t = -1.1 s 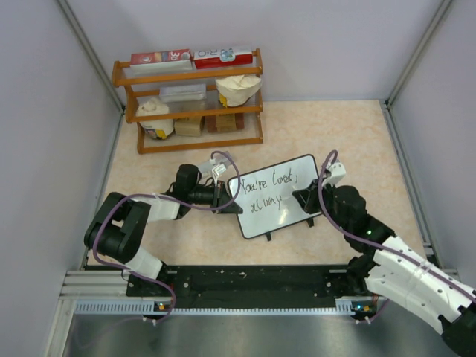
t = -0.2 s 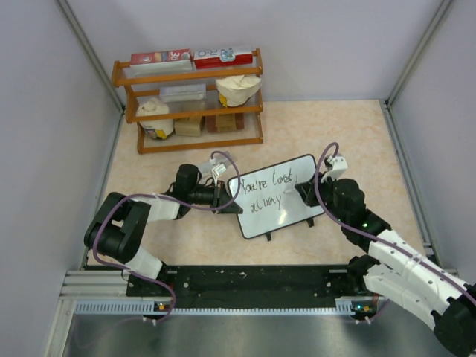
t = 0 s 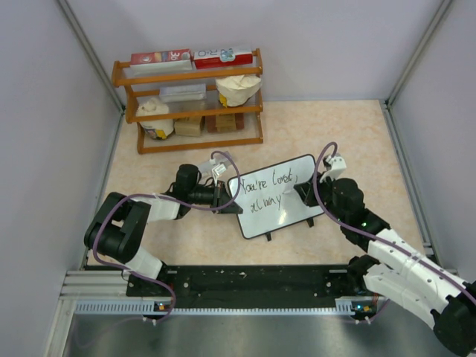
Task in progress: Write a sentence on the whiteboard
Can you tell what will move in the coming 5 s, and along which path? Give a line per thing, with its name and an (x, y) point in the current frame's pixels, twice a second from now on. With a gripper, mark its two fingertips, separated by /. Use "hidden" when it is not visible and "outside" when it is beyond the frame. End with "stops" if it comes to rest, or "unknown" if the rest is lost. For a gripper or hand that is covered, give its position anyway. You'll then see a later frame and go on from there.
white marker with black cap: (305, 187) (304, 188) (305, 189) (304, 190) (304, 190) (305, 191) (306, 194) (304, 195) (306, 194) (310, 195) (312, 195)
robot's right gripper: (296, 185)/(298, 184) (295, 186)/(296, 186) (296, 187)/(298, 186) (297, 188)/(298, 188) (295, 187)/(296, 187) (296, 189)/(298, 189) (297, 191)/(299, 191) (295, 194)/(296, 193) (297, 190)/(298, 190) (302, 192)/(303, 192) (304, 193)/(306, 193)

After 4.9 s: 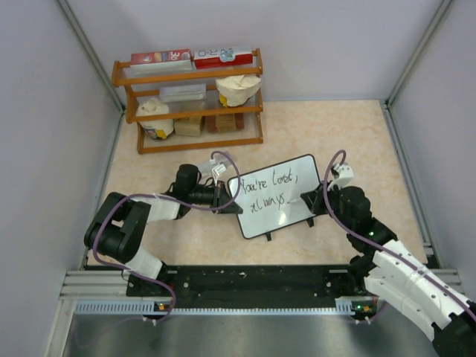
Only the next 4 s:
white marker with black cap: (311, 196) (315, 191) (309, 201) (303, 216) (301, 236) (299, 249) (295, 240) stops
robot's left gripper: (242, 211)/(242, 211) (242, 211)/(242, 211) (235, 207)/(241, 214) (209, 189)/(225, 197) (185, 175)/(207, 180) (188, 174)/(210, 179) (193, 174)/(214, 180) (197, 173)/(218, 180) (189, 179)/(212, 180)
robot's right gripper: (303, 193)/(304, 193) (310, 187)/(312, 187) (304, 197)/(306, 197) (298, 215)/(299, 215) (296, 243)/(297, 244) (296, 246)/(297, 247) (292, 234)/(305, 247) (294, 220)/(312, 229) (310, 193)/(334, 198)

